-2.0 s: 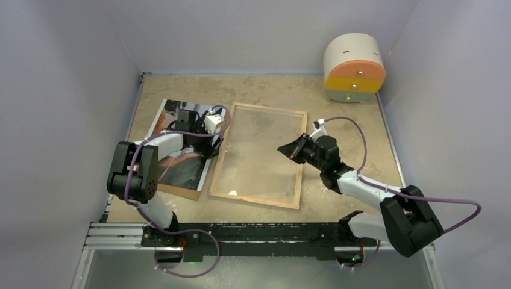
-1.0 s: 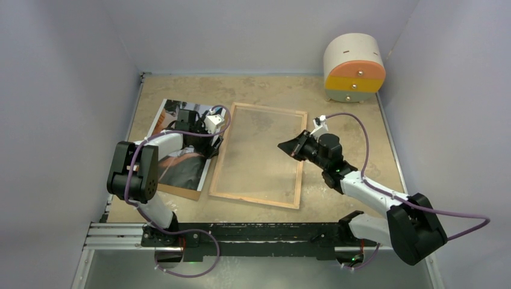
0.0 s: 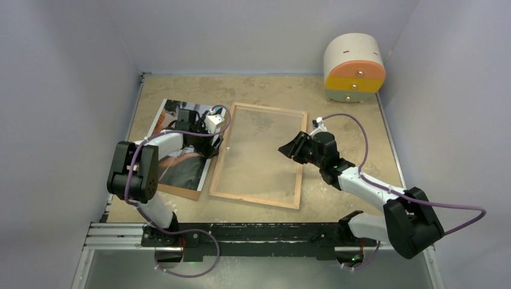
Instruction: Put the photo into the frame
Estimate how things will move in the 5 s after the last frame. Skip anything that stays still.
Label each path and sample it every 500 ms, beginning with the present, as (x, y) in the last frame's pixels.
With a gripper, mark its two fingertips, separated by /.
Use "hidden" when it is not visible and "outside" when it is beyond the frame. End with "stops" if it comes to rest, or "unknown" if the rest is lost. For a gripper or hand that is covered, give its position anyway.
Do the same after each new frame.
robot's left gripper: (207, 141)/(218, 153) (207, 141)/(218, 153) (209, 143)/(220, 155) (213, 146)/(223, 157) (216, 147)/(225, 158) stops
robot's right gripper: (279, 149)/(284, 151) (280, 149)/(280, 149) (271, 142)/(271, 142) (269, 140)/(269, 140) (269, 144)/(269, 144) (272, 146)/(272, 146) (274, 152)/(284, 153) (277, 155)/(295, 155) (280, 158)/(301, 158) stops

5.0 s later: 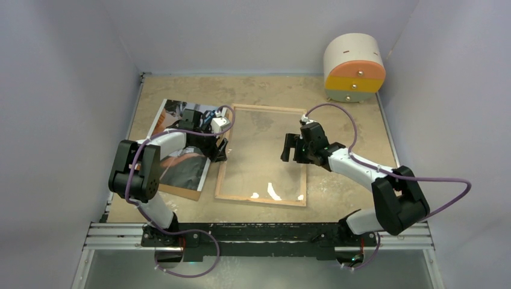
clear plastic sheet: (263, 153) (263, 153) (263, 151) (263, 151) (262, 149) (260, 145) (260, 144) (259, 143) (257, 142) stops
robot's right gripper: (282, 157)/(301, 159) (282, 157)/(299, 159) (280, 146)/(286, 147) (282, 148)/(282, 148) (280, 145)/(280, 145) (276, 139)/(276, 139) (274, 135)/(274, 135) (272, 135)/(272, 135) (270, 132)/(270, 132) (266, 131)/(266, 131) (264, 130)/(264, 130)

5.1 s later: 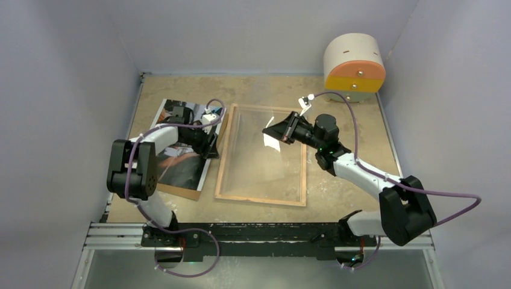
clear plastic sheet: (254, 140) (255, 140) (257, 142) (260, 143) (260, 145) (259, 150) stops
robot's right gripper: (263, 130)/(263, 130) (265, 133)/(265, 133) (270, 133)/(270, 133) (275, 134)/(275, 134) (277, 137)/(277, 137) (275, 142)/(282, 144) (277, 144)/(288, 147) (281, 147)/(293, 149) (288, 146)/(288, 146) (291, 149)/(291, 149) (292, 147)/(292, 147)

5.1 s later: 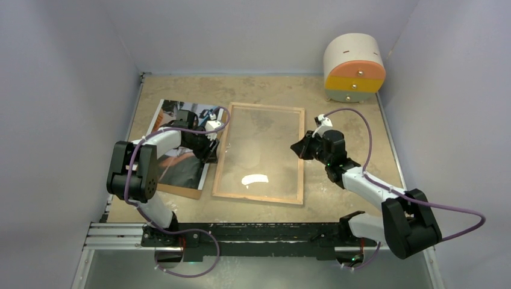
robot's right gripper: (292, 146)/(292, 146) (293, 148)/(293, 148) (292, 146)/(292, 146) (289, 145)/(289, 145) (288, 144)/(288, 144) (286, 146)/(294, 147) (285, 149)/(299, 150) (282, 151)/(299, 151) (283, 152)/(304, 152) (286, 151)/(301, 151) (286, 153)/(299, 154)

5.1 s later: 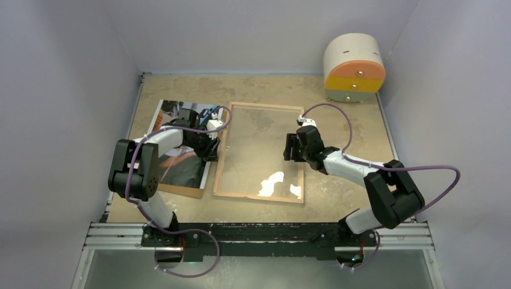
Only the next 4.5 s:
robot's left gripper: (214, 154)/(218, 159) (214, 154)/(218, 159) (214, 154)/(218, 159) (214, 153)/(218, 158) (215, 143)/(221, 150) (215, 145)/(221, 151) (216, 145)/(221, 151) (216, 145)/(221, 152) (216, 145)/(221, 152) (219, 142)/(226, 149)
robot's right gripper: (285, 153)/(298, 154) (285, 151)/(298, 152) (284, 151)/(297, 152) (280, 149)/(297, 151) (283, 127)/(303, 130) (286, 128)/(303, 131) (285, 109)/(301, 111) (289, 118)/(304, 120) (287, 113)/(306, 117) (302, 143)/(321, 151)

